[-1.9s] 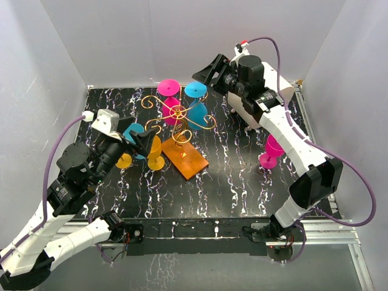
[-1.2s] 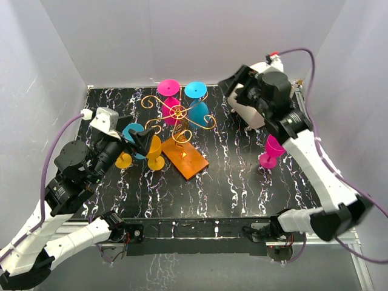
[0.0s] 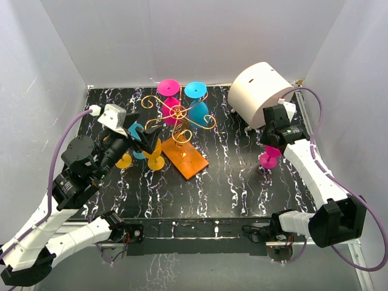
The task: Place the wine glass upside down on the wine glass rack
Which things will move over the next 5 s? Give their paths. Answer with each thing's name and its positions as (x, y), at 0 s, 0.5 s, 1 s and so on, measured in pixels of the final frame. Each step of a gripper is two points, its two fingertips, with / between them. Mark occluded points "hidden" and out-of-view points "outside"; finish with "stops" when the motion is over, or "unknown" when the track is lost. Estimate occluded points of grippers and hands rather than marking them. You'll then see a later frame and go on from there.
pink wine glass: (273, 150) (271, 153) (264, 137) (272, 113) (276, 93) (268, 90) (260, 90) (252, 91) (250, 89) (247, 84) (248, 83)
robot's left gripper: (142, 114)/(163, 125) (145, 114)/(166, 125) (153, 109)/(175, 124) (181, 109)/(197, 126) (218, 104)/(224, 109) (219, 95)/(223, 91) (229, 89)/(232, 84) (231, 85)/(232, 81) (232, 86)/(233, 80) (233, 75)/(236, 68) (236, 66)/(236, 65)
robot's right gripper: (266, 139)/(271, 141) (266, 141)/(267, 141) (264, 127)/(265, 127) (279, 111)/(280, 111) (286, 96)/(287, 96) (284, 93)/(285, 93) (274, 96)/(274, 96) (266, 96)/(266, 96) (264, 96)/(264, 96) (261, 93)/(261, 93) (259, 100)/(259, 100)

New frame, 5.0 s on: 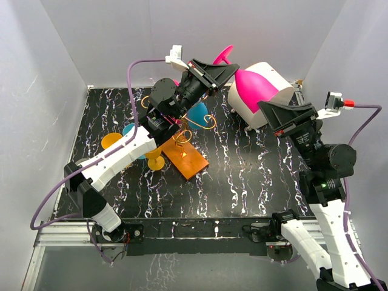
pink wine glass: (249, 83) (242, 87) (230, 93) (222, 108) (221, 127) (220, 130) (222, 133) (225, 131) (229, 127) (226, 120) (213, 119)
robot's left gripper: (236, 65)/(236, 65) (233, 67)/(233, 66) (217, 70)/(217, 70) (224, 98)/(225, 99) (225, 118)/(226, 119) (226, 123)/(226, 124) (229, 126)/(229, 128) (228, 125)/(229, 128) (217, 118)/(225, 133) (191, 113)/(205, 124) (151, 107)/(170, 116)
robot's right gripper: (259, 100)/(259, 100) (257, 107)/(261, 106) (269, 102)/(280, 103) (251, 101)/(260, 97) (241, 106)/(244, 104) (237, 106)/(239, 106) (233, 113)/(235, 114) (232, 115)/(232, 116) (235, 112)/(236, 113) (231, 105)/(232, 105) (217, 103)/(217, 104)

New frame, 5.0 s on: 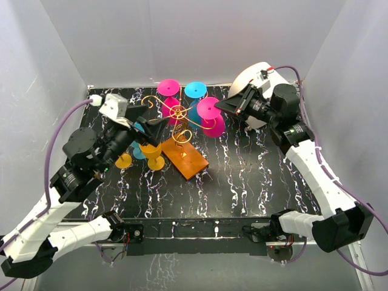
pink wine glass: (212, 119) (202, 125) (203, 131) (210, 132) (214, 128) (216, 123) (214, 121) (211, 124) (205, 127) (208, 127) (210, 127)
robot's left gripper: (150, 107)/(169, 116) (140, 105)/(161, 114) (140, 105)/(161, 114) (142, 107)/(163, 115) (141, 107)/(162, 115) (140, 109)/(162, 117) (140, 111)/(161, 119) (143, 132)/(162, 138) (147, 148)/(159, 151) (152, 152)/(162, 154) (149, 144)/(158, 145)
robot's right gripper: (216, 104)/(216, 104) (202, 111)/(202, 112) (206, 116)/(206, 116) (212, 117)/(213, 118) (216, 114)/(217, 114) (217, 108)/(217, 109) (216, 105)/(217, 106) (213, 104)/(215, 106) (213, 102)/(219, 107) (217, 102)/(227, 110) (226, 98)/(237, 107)

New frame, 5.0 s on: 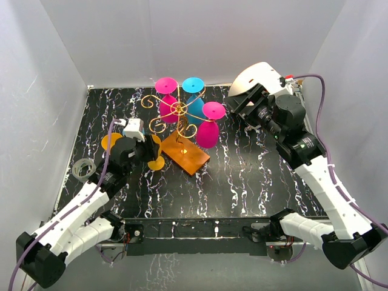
yellow wine glass: (153, 152) (150, 153) (149, 155) (155, 159) (171, 164) (176, 140) (184, 101) (199, 77) (212, 73) (223, 77) (223, 79)
robot's left gripper: (150, 144)/(158, 145) (154, 152)/(161, 153) (153, 157)/(153, 157) (157, 160)/(158, 160) (167, 171)/(167, 171) (166, 146)/(166, 146) (176, 105)/(176, 105) (188, 83)/(188, 83) (218, 86)/(218, 87) (220, 88)/(221, 89) (219, 92)/(219, 92)
robot's right gripper: (226, 98)/(237, 107) (228, 98)/(239, 107) (230, 98)/(240, 107) (236, 105)/(245, 115) (244, 114)/(251, 123) (244, 110)/(248, 115) (240, 104)/(242, 105) (231, 90)/(229, 95) (239, 73)/(234, 81) (242, 72)/(239, 78) (239, 73)/(238, 76)

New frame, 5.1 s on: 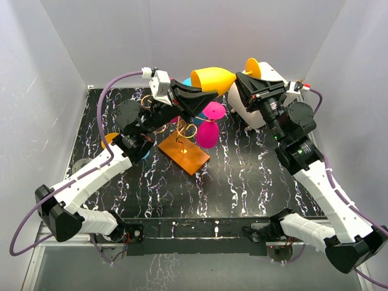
yellow wine glass: (222, 79) (223, 94) (224, 110) (223, 125) (218, 131) (213, 134) (211, 133) (209, 130) (204, 132) (196, 134) (187, 134)
robot's left gripper: (218, 93)/(218, 93) (203, 93)/(210, 106) (179, 104)/(188, 118) (181, 104)/(190, 116) (191, 110)/(198, 107) (203, 117)/(207, 111) (204, 113)/(204, 112) (203, 112)/(203, 112) (196, 113)/(196, 113) (189, 116)/(189, 116) (183, 117)/(183, 116)
robot's right gripper: (238, 73)/(237, 76) (247, 70)/(246, 72) (243, 88)/(244, 88) (228, 118)/(229, 116) (217, 122)/(218, 120) (209, 125)/(210, 123) (208, 126)/(209, 123) (209, 126)/(212, 120) (220, 134)/(226, 121) (222, 133)/(229, 120) (222, 132)/(229, 119)

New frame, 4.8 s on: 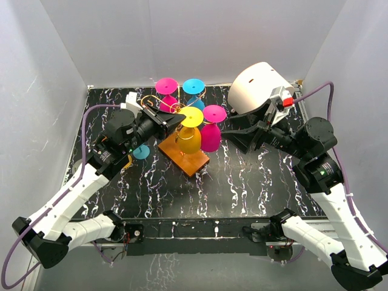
yellow wine glass: (189, 133) (182, 136) (179, 138) (183, 140) (188, 141) (187, 141) (187, 142) (190, 145) stops
robot's left gripper: (185, 116)/(185, 116) (178, 120)/(178, 120) (176, 123)/(176, 123) (178, 125)/(178, 125) (185, 126)/(185, 126) (185, 125)/(185, 125) (183, 126)/(187, 122) (173, 131)/(183, 123) (155, 131)/(170, 127) (129, 137)/(139, 134) (119, 146)/(123, 144)
robot's right gripper: (222, 132)/(229, 119) (223, 130)/(230, 118) (222, 128)/(229, 116) (221, 126)/(228, 115) (220, 126)/(227, 115) (221, 126)/(228, 115) (221, 125)/(228, 114) (222, 123)/(229, 112) (224, 119)/(233, 108) (228, 117)/(237, 108) (230, 119)/(238, 110)

